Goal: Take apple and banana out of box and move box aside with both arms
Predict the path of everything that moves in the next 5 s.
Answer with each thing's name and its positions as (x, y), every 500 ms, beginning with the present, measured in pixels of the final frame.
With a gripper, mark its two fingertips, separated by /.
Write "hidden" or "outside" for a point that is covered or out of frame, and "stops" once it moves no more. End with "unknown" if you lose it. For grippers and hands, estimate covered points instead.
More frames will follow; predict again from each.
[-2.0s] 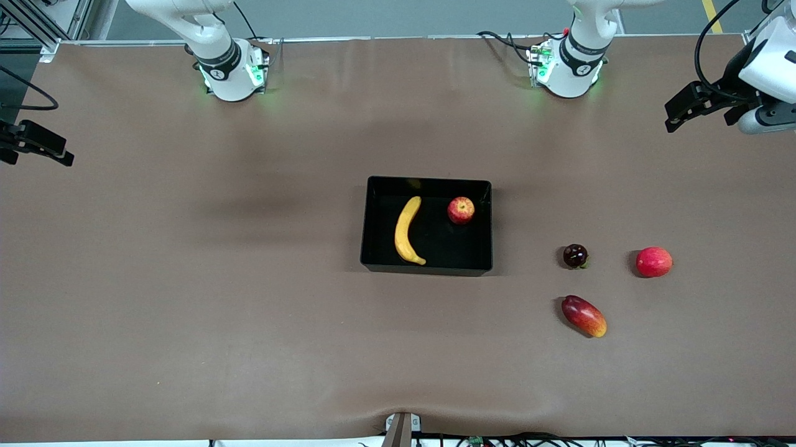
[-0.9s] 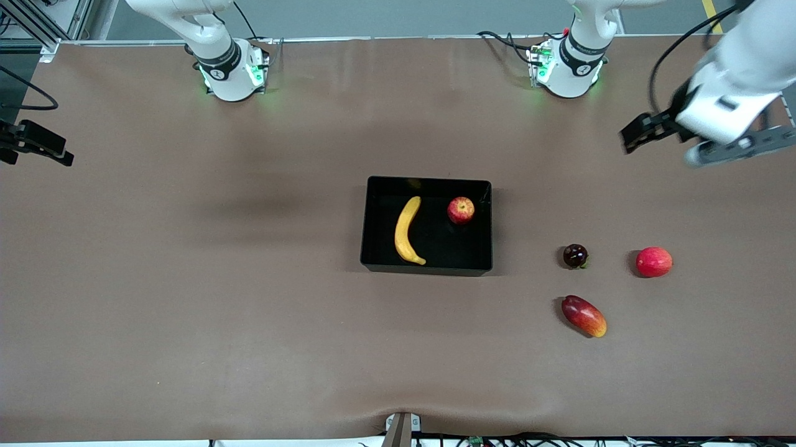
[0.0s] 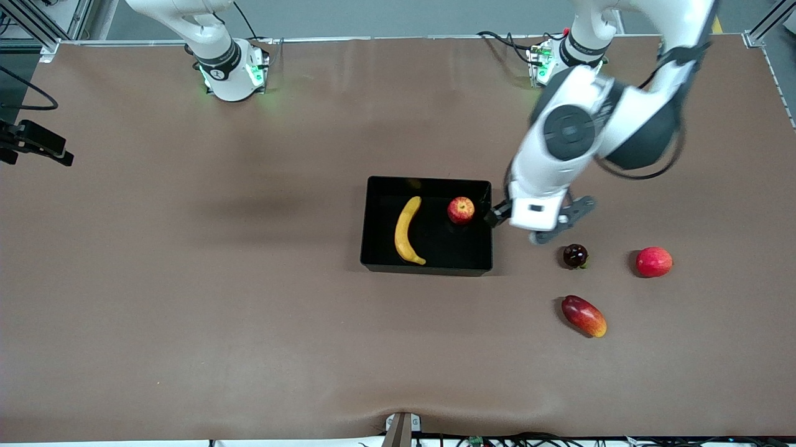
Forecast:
red-yellow apple: (461, 210) hidden (461, 210) (461, 210) (460, 213) (469, 232) (536, 251) (621, 263) (631, 279) (615, 281) (615, 282)
robot's left gripper: (494, 221)/(527, 198) (451, 227)/(479, 205) (447, 227)/(472, 205) (447, 224)/(472, 203) (449, 222)/(467, 207) (444, 242)/(464, 225) (529, 265)/(555, 251) (616, 274)/(644, 263) (623, 290)/(648, 280) (608, 289)/(633, 281) (605, 291)/(630, 283)

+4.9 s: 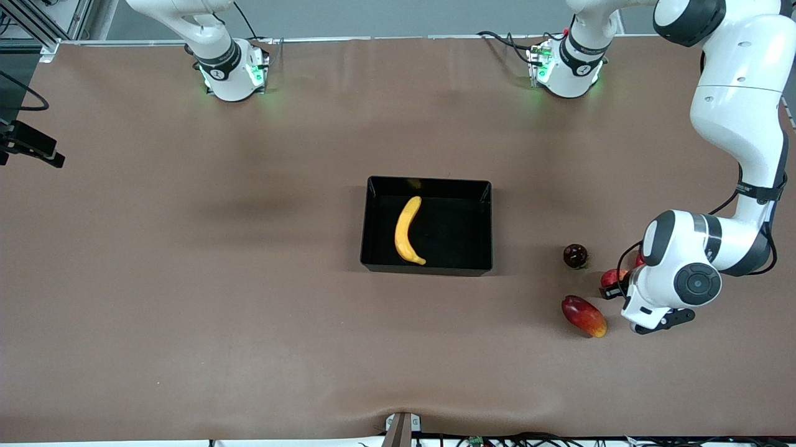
yellow banana: (407, 231) (407, 231) (407, 231) (407, 231) (407, 231) (407, 231) (407, 231) (409, 232) (413, 234) (421, 238) (458, 254)
robot's left gripper: (606, 290)/(631, 282) (602, 294)/(636, 284) (583, 277)/(622, 271) (495, 243)/(534, 242) (413, 220)/(448, 219) (397, 230)/(430, 230) (392, 235)/(423, 234) (395, 237)/(417, 236) (400, 239)/(413, 239) (404, 240)/(418, 240) (435, 246)/(451, 246)
robot's right gripper: (8, 160)/(60, 163) (8, 160)/(60, 163) (8, 160)/(60, 163) (8, 160)/(60, 163) (8, 161)/(60, 163) (9, 161)/(61, 164) (12, 164)/(64, 167) (31, 173)/(81, 174) (106, 208)/(150, 206) (191, 213)/(229, 206) (298, 219)/(335, 217)

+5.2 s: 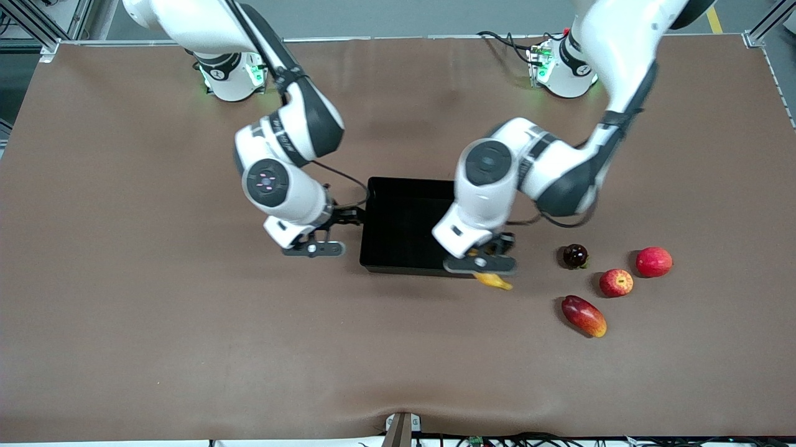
yellow banana: (484, 264) (567, 298) (634, 315) (646, 327) stops
black box: (427, 227) (427, 227) (415, 228) (371, 232) (274, 237) (200, 242) (180, 243) (174, 242) stops
robot's left gripper: (468, 257)/(483, 257) (544, 283)/(561, 287) (630, 292)/(647, 299) (642, 318)/(656, 327) (633, 316)/(645, 326) (631, 313)/(647, 326) (637, 313)/(671, 337) (677, 294)/(722, 310) (692, 261)/(741, 265) (710, 227)/(766, 228) (710, 194)/(766, 193)
robot's right gripper: (322, 222)/(357, 221) (354, 227)/(386, 225) (356, 232)/(368, 232) (325, 232)/(328, 233) (195, 242)/(197, 243) (133, 252)/(135, 252) (107, 251)/(109, 251) (98, 249)/(114, 248) (66, 285)/(105, 271) (64, 306)/(113, 282) (60, 249)/(111, 237)

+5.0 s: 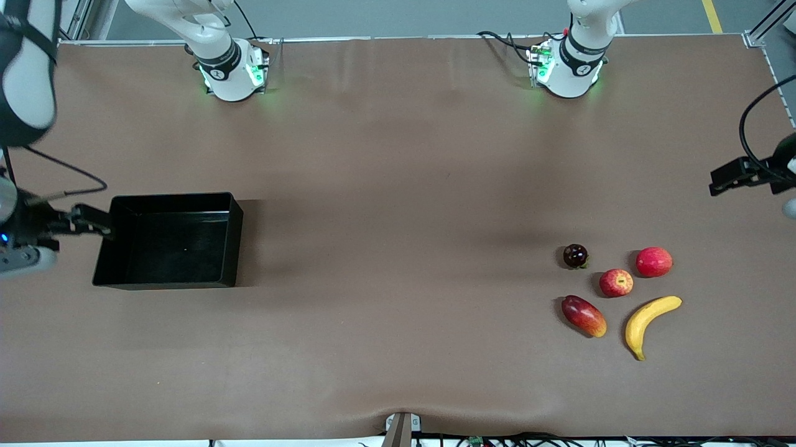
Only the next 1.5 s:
robot's left gripper: (710, 194)/(766, 192) (696, 155)/(748, 148) (650, 138)/(702, 131) (665, 127)/(719, 126)
robot's right gripper: (59, 248)/(111, 236) (53, 199)/(102, 194) (44, 180)/(93, 176) (35, 173)/(86, 169)

